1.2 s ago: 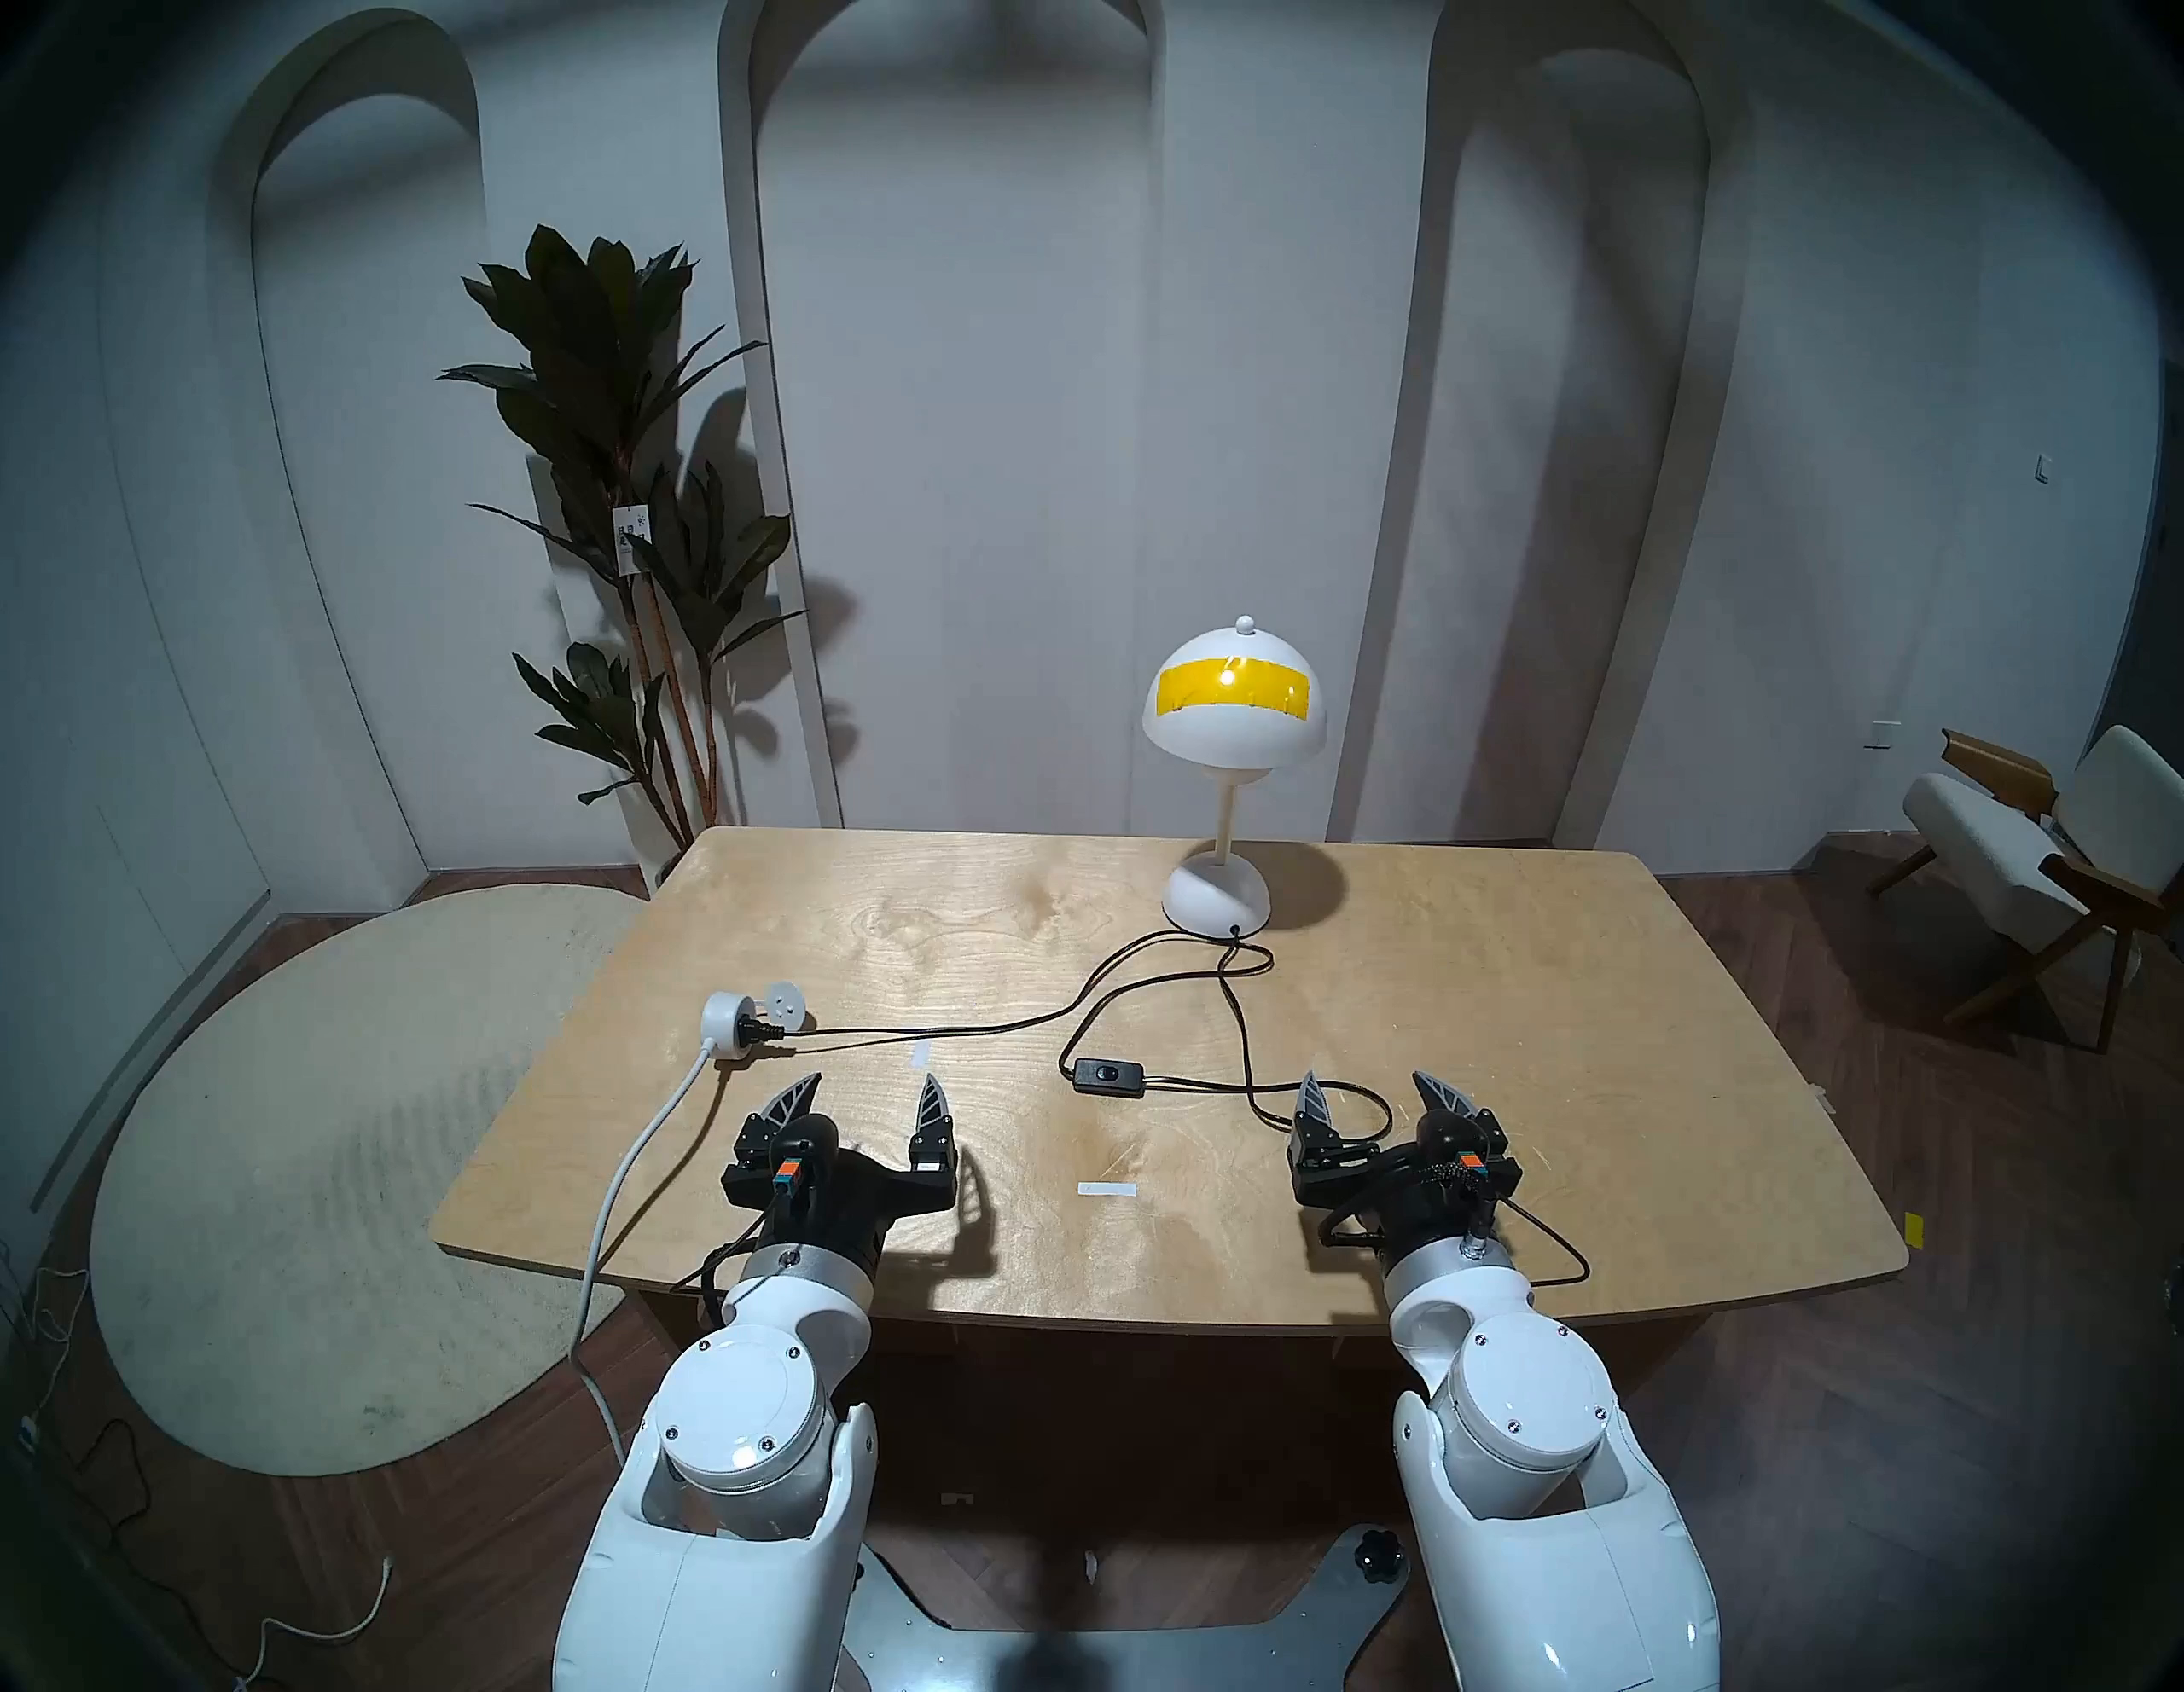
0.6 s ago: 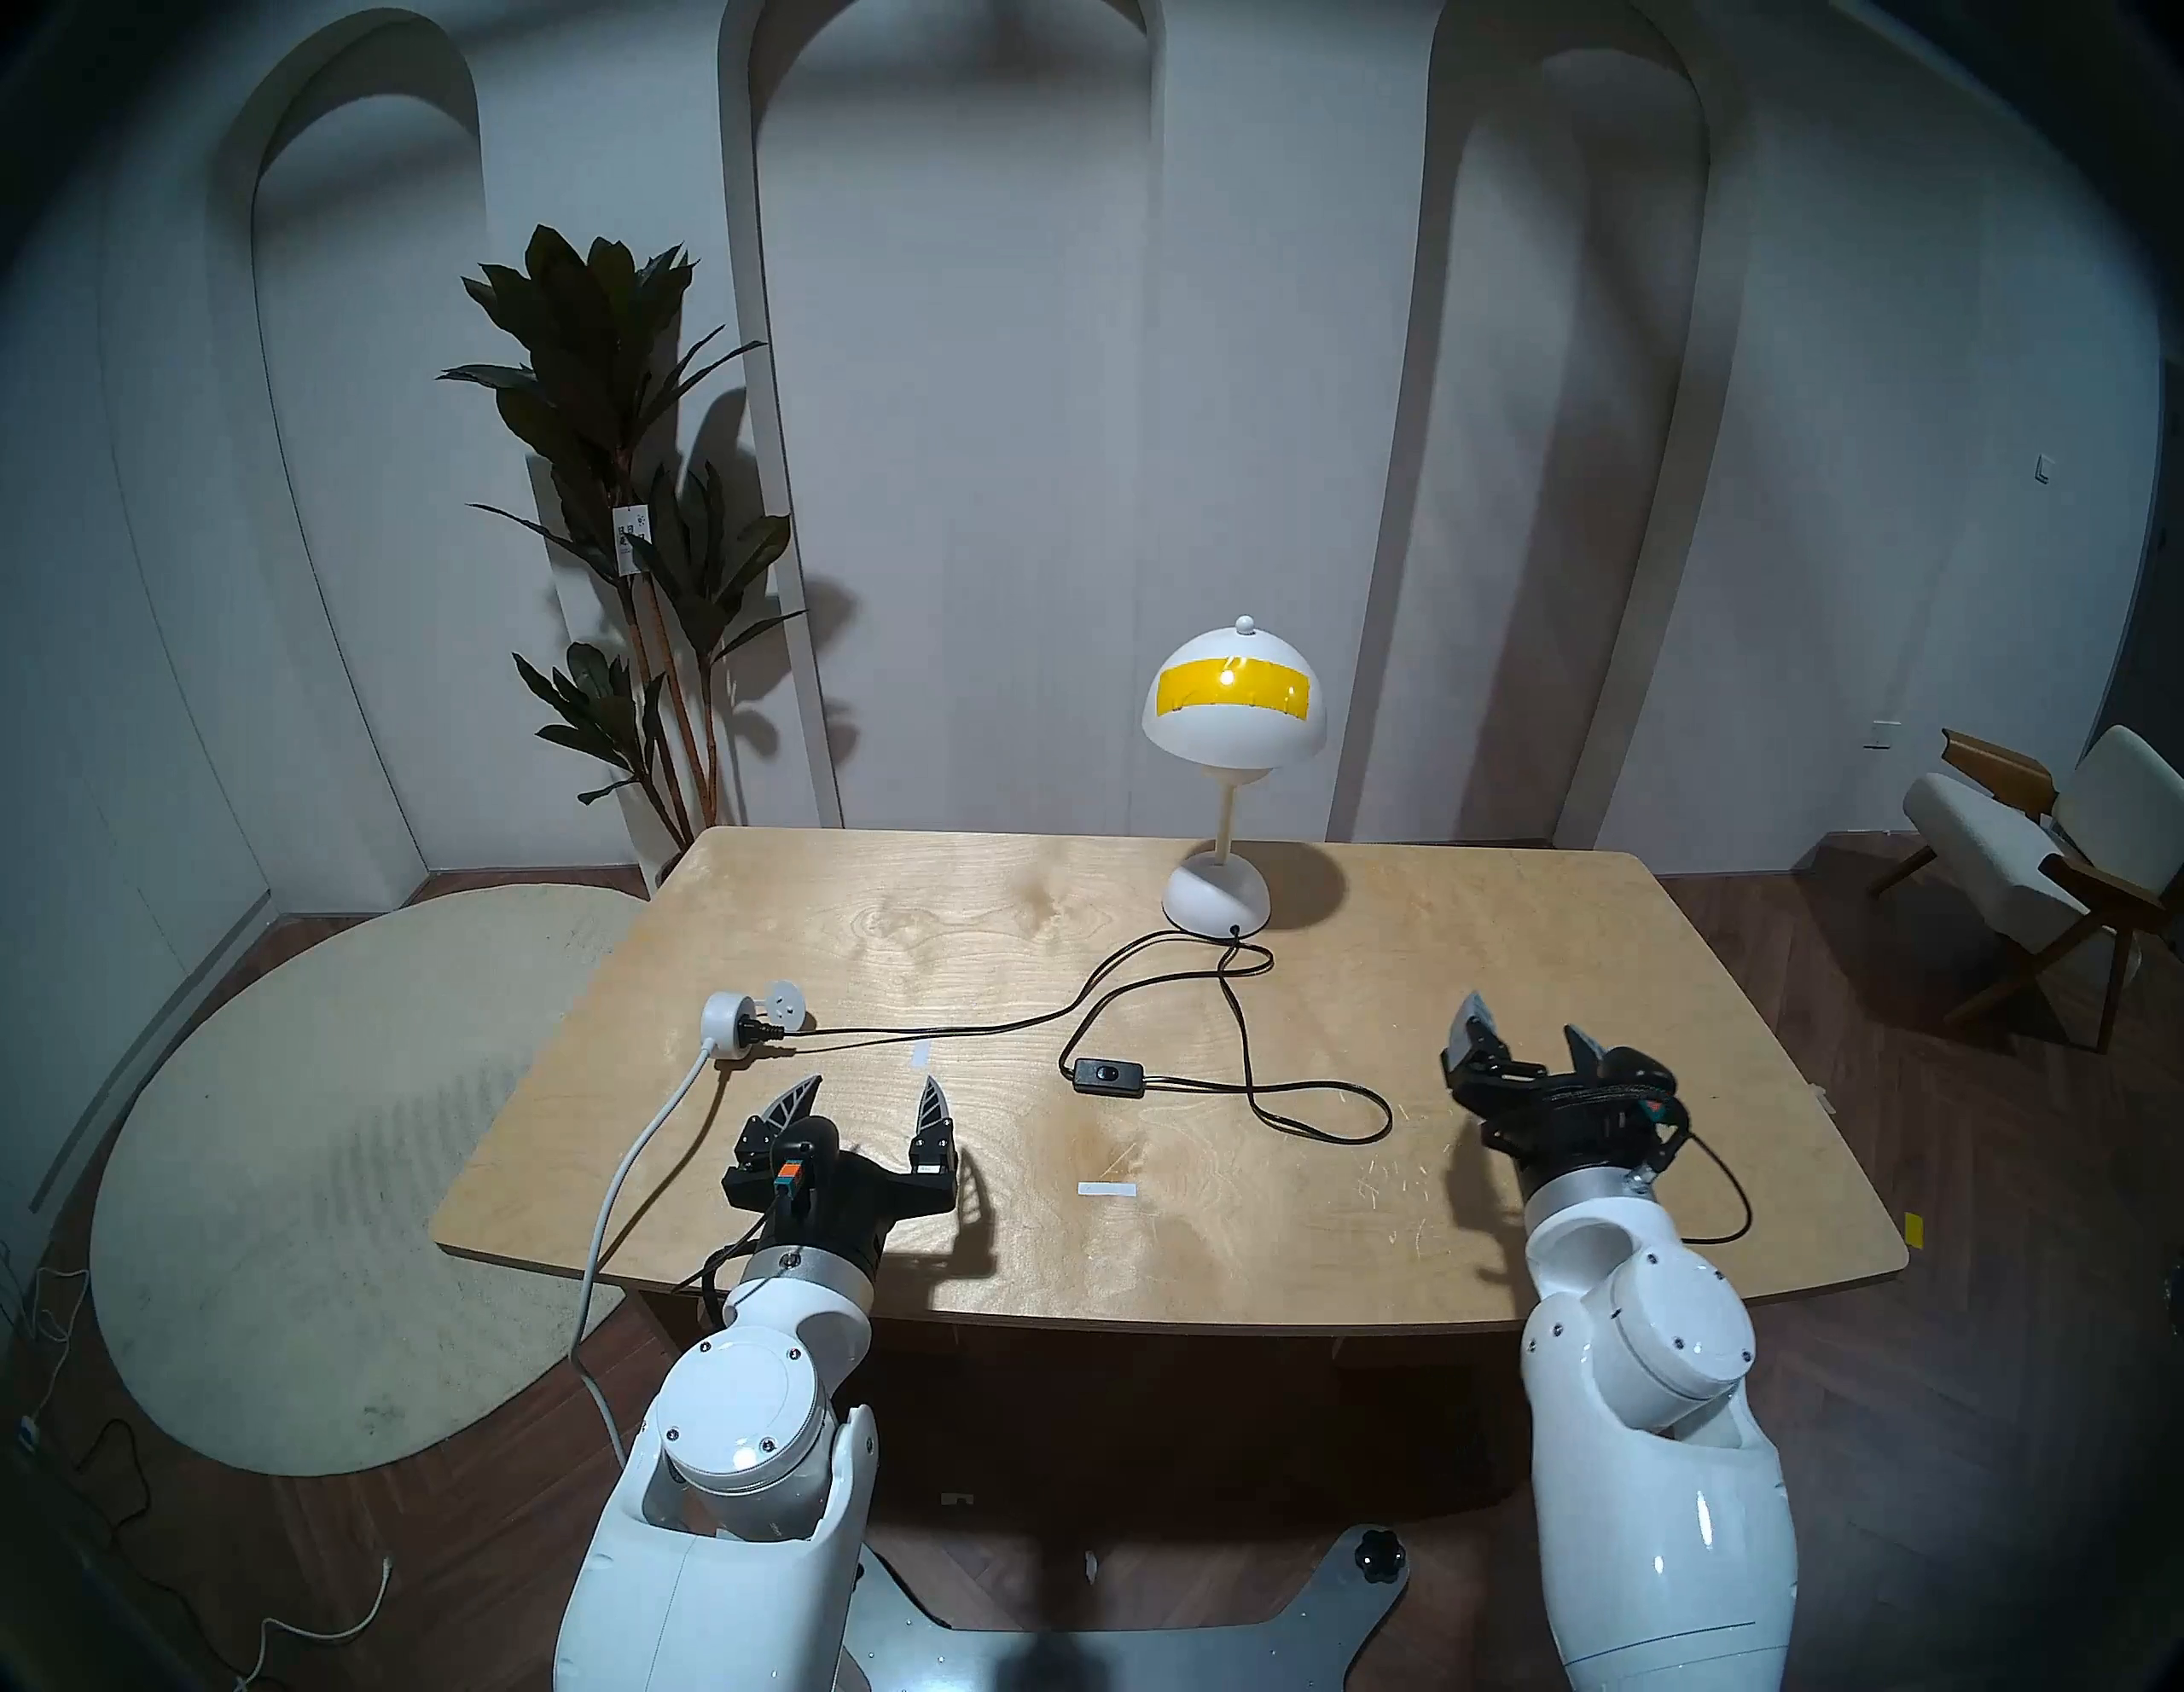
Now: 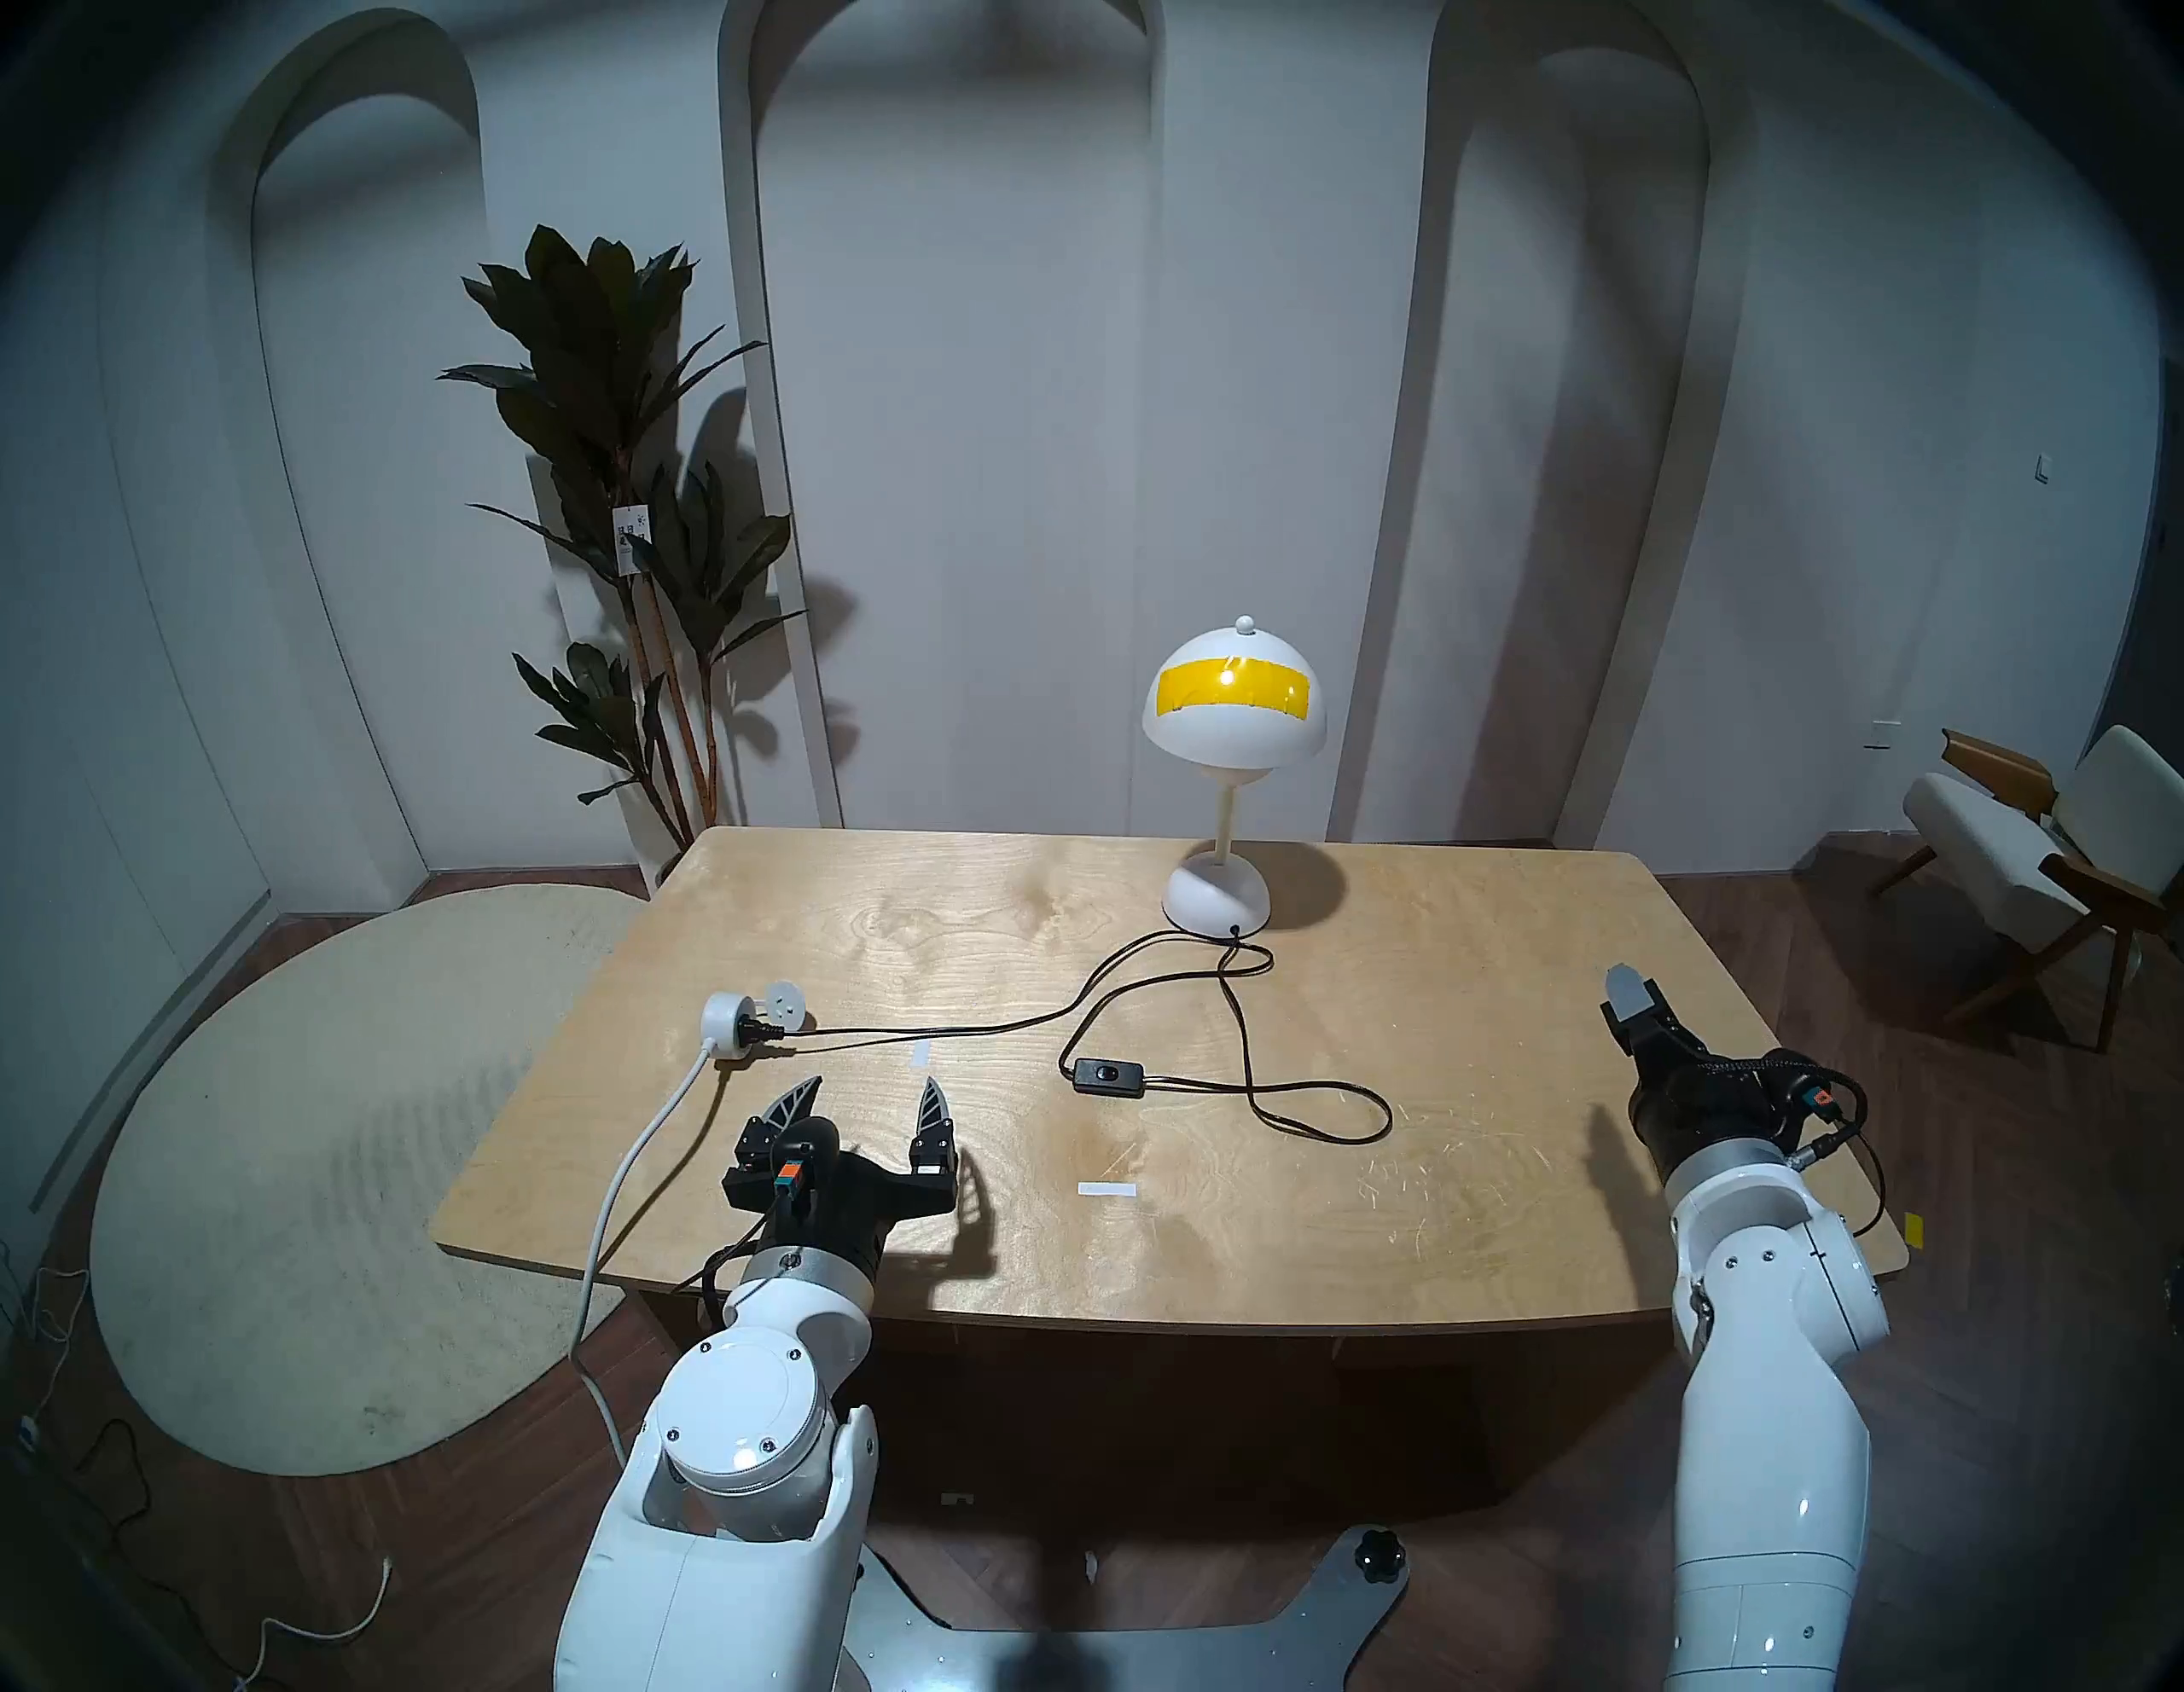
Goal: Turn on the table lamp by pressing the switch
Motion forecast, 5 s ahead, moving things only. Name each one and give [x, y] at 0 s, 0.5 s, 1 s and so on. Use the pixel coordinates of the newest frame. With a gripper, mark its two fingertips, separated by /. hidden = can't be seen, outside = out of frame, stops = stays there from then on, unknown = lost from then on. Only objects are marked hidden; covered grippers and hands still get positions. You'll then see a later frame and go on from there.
left gripper: [819, 1075]/[932, 1075] [819, 1075]/[932, 1075] [819, 1075]/[932, 1075] [841, 1030]/[947, 1059] [874, 974]/[967, 1036] [934, 926]/[1002, 1004] [1023, 922]/[1071, 1014] [1067, 935]/[1098, 1025] [1087, 915]/[1107, 1012] [1078, 938]/[1095, 1037] [1077, 946]/[1094, 1043]

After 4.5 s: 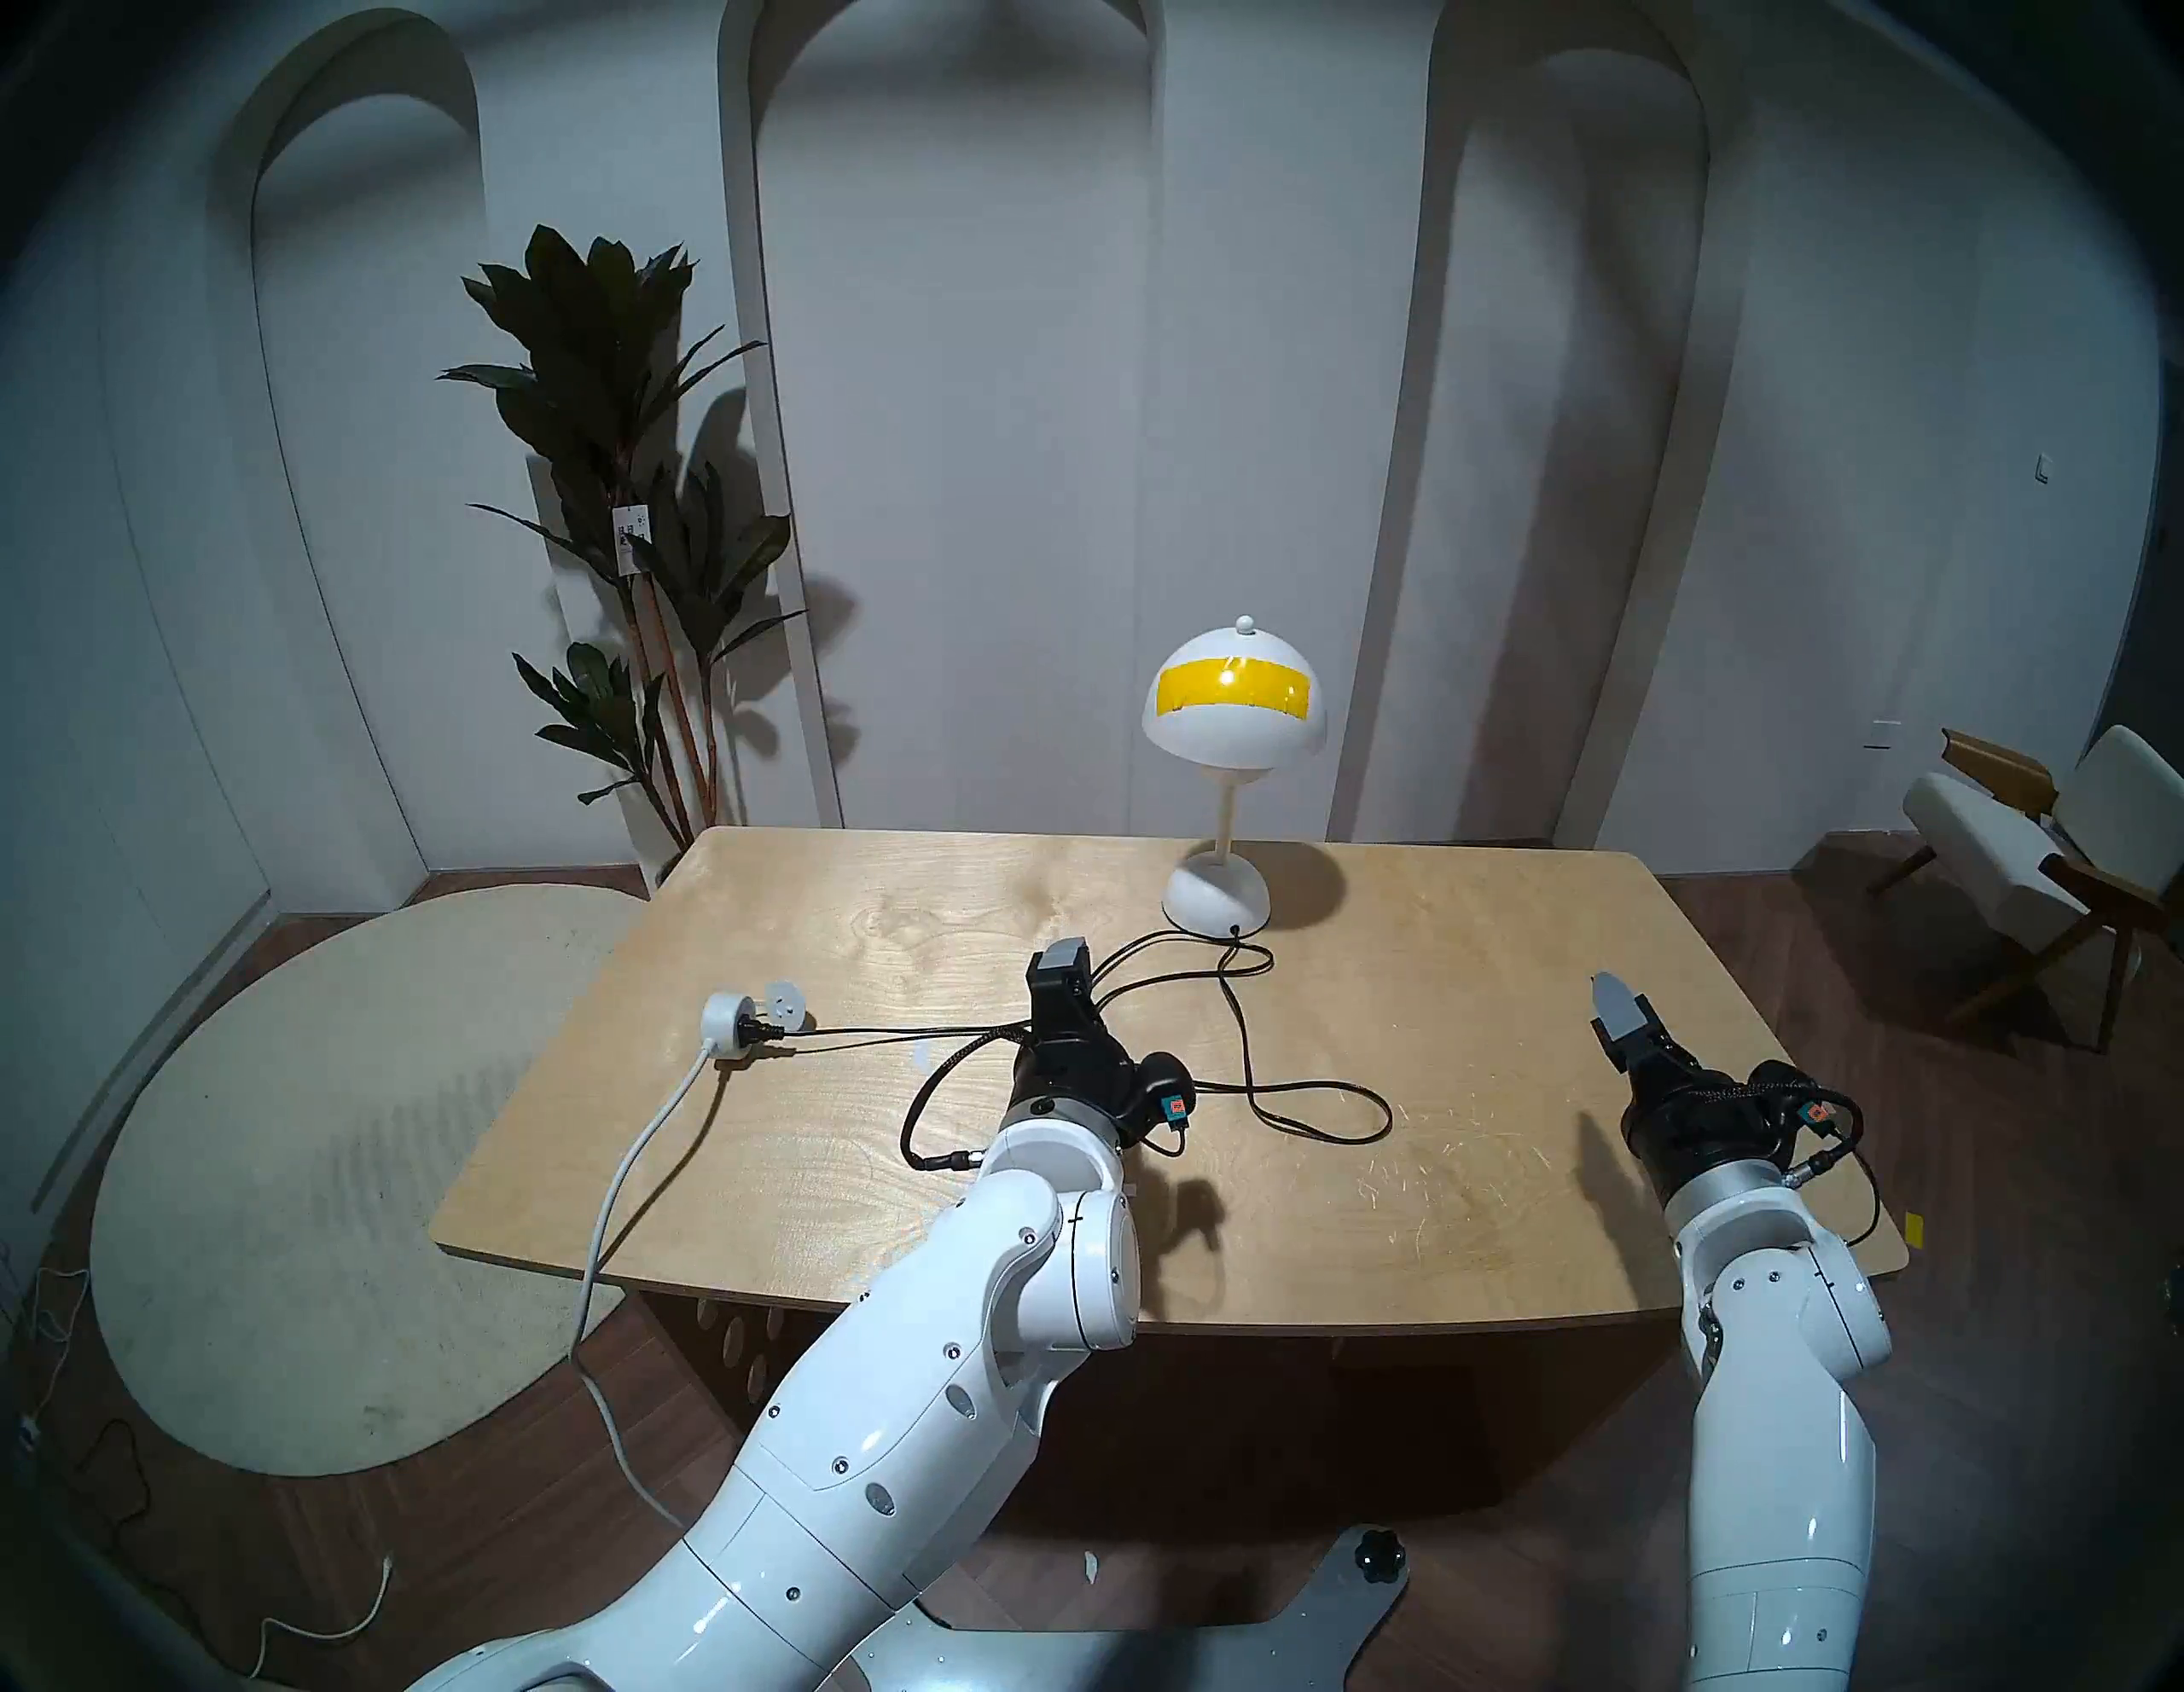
left gripper: [1078, 938]/[1095, 1037] [1077, 946]/[1094, 1043] [1075, 954]/[1092, 1049] [1079, 959]/[1094, 1056] [1088, 963]/[1100, 1062] [1097, 971]/[1107, 1069] [1123, 983]/[1117, 1071] [1097, 921]/[1121, 1034] [1048, 847]/[1118, 975] [965, 804]/[1093, 869] [921, 775]/[1084, 804]

